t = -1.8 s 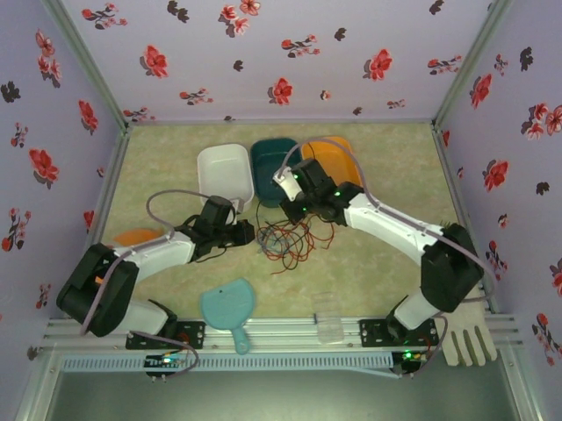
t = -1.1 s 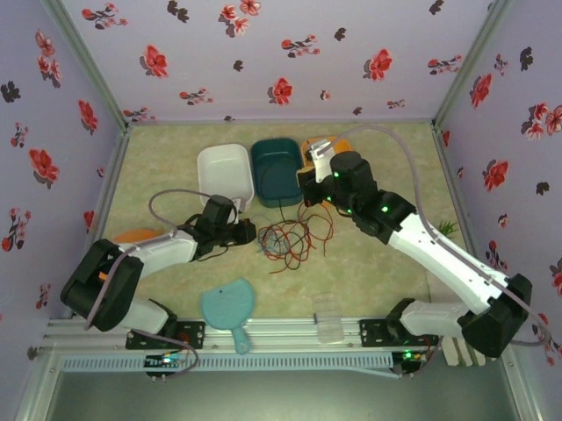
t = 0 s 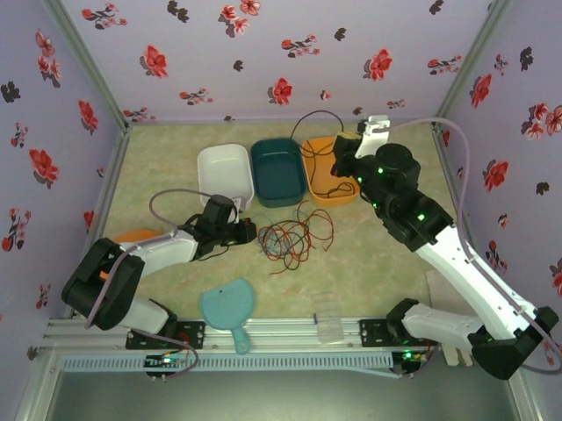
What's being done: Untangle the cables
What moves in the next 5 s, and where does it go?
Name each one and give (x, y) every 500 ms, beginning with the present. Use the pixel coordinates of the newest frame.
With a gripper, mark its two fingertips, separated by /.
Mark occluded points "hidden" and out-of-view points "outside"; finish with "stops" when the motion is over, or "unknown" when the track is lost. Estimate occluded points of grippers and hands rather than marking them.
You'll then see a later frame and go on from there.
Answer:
black cable: (318, 137) (348, 123) (343, 144) (334, 158) (334, 162) (334, 165) stops
robot's left gripper: (256, 231)/(256, 231) (255, 231)/(256, 231) (255, 231)/(257, 231) (256, 231)/(257, 231) (256, 231)/(257, 231) (255, 230)/(258, 229) (253, 229)/(260, 228) (249, 228)/(267, 226) (248, 226)/(272, 223) stops
robot's right gripper: (340, 134)/(341, 134) (367, 122)/(368, 122) (359, 137)/(360, 137) (346, 147)/(347, 147) (341, 155)/(342, 156) (340, 161)/(346, 164) (344, 156)/(357, 161) (325, 189)/(339, 190) (303, 229)/(312, 230) (300, 242)/(306, 243) (300, 244)/(304, 245)

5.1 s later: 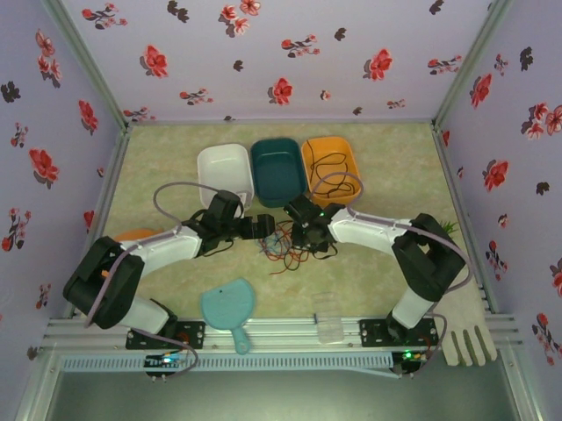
black cable: (290, 241) (290, 242) (291, 242) (293, 243) (293, 240) (291, 232) (291, 223) (291, 212) (296, 196) (310, 176) (324, 163)
robot's left gripper: (248, 226)/(273, 224) (248, 227)/(273, 224) (248, 227)/(273, 225) (248, 228)/(273, 226) (249, 229)/(274, 226) (251, 231)/(273, 230) (258, 232)/(267, 231) (262, 229)/(266, 229) stops
robot's right gripper: (300, 245)/(305, 246) (300, 248)/(306, 249) (301, 249)/(306, 250) (302, 250)/(306, 250) (302, 245)/(303, 245) (301, 227)/(302, 227) (303, 217)/(303, 217) (306, 197)/(307, 197) (305, 170)/(306, 170) (325, 145)/(326, 145) (347, 122)/(348, 122)

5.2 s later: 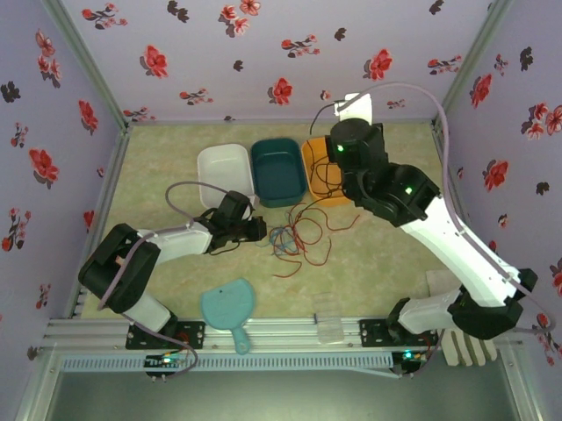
black cable: (328, 158) (337, 152) (345, 146) (346, 140) (338, 135) (337, 142) (335, 149) (334, 155) (332, 168) (332, 173) (330, 173)
robot's right gripper: (351, 121)/(352, 120) (363, 115)/(364, 115) (390, 104)/(391, 104) (383, 99)/(383, 99) (361, 94)/(362, 94) (354, 97)/(355, 97) (352, 107)/(352, 107) (343, 135)/(343, 135) (341, 158)/(342, 158) (346, 167)/(347, 167) (338, 169)/(341, 169)

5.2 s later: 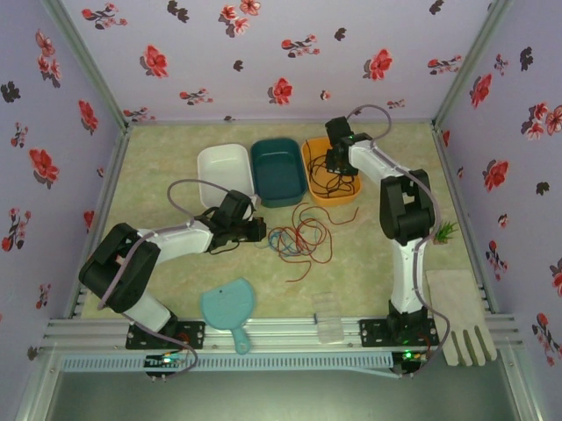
red cable: (313, 235) (313, 235) (313, 235) (313, 236) (313, 236) (313, 237) (313, 238) (314, 240) (319, 240) (324, 241) (327, 241)
robot's left gripper: (264, 230)/(265, 230) (263, 229)/(267, 229) (261, 218)/(276, 219) (278, 217)/(295, 225) (280, 221)/(292, 235) (284, 224)/(294, 238) (288, 223)/(296, 234) (288, 221)/(296, 232) (290, 226)/(291, 226) (287, 228)/(287, 228) (279, 222)/(279, 222)
robot's right gripper: (336, 169)/(343, 170) (342, 163)/(354, 166) (341, 196)/(353, 198) (337, 220)/(348, 224) (322, 228)/(331, 232) (322, 232)/(330, 236) (323, 237)/(330, 240) (324, 239)/(328, 240) (336, 224)/(338, 224) (337, 205)/(340, 205) (337, 211)/(342, 212)

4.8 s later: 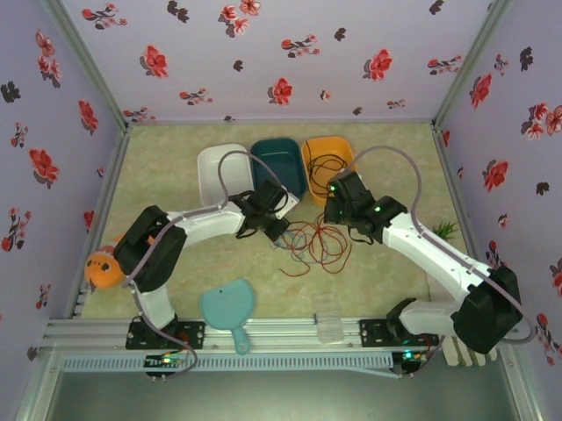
red cable: (299, 244) (298, 244) (298, 244) (298, 244) (298, 242) (298, 234) (297, 221) (295, 207) (284, 182) (275, 158) (276, 159)
red cable: (327, 241) (327, 241) (327, 240) (327, 240) (327, 240) (322, 235) (317, 231) (316, 233) stops
robot's left gripper: (281, 225)/(281, 226) (277, 217)/(284, 222) (294, 213)/(303, 223) (302, 223)/(307, 232) (308, 226)/(308, 227) (305, 212)/(305, 212) (298, 194)/(298, 194) (289, 178)/(289, 178) (271, 151)/(271, 151) (251, 128)/(251, 128) (259, 129)/(259, 129)
robot's right gripper: (334, 208)/(336, 208) (355, 221)/(362, 223) (350, 226)/(360, 230) (349, 225)/(361, 230) (348, 224)/(359, 228) (332, 222)/(342, 226) (329, 229)/(339, 233) (332, 234)/(341, 237) (333, 232)/(342, 236) (339, 210)/(360, 217) (355, 192)/(386, 203)

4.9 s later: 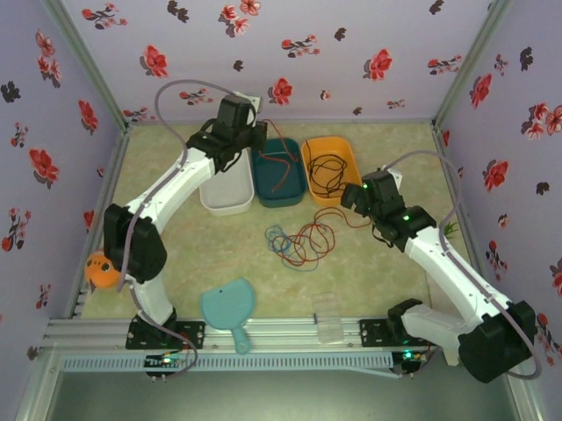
red cable: (276, 158) (275, 164) (279, 173) (282, 180) (280, 184) stops
robot's left gripper: (259, 128)/(260, 128) (258, 135)/(258, 135) (267, 147)/(268, 147) (270, 160)/(272, 161) (260, 158)/(280, 164) (254, 143)/(283, 151) (252, 152)/(280, 161) (253, 153)/(282, 161) (253, 153)/(281, 160) (251, 155)/(280, 163) (254, 160)/(283, 166)
robot's right gripper: (353, 193)/(384, 204) (359, 189)/(391, 201) (363, 187)/(394, 200) (367, 194)/(397, 209) (361, 214)/(383, 223) (351, 220)/(371, 226) (343, 223)/(357, 224) (341, 221)/(352, 222) (343, 221)/(346, 221) (354, 224)/(354, 224) (364, 202)/(365, 202)

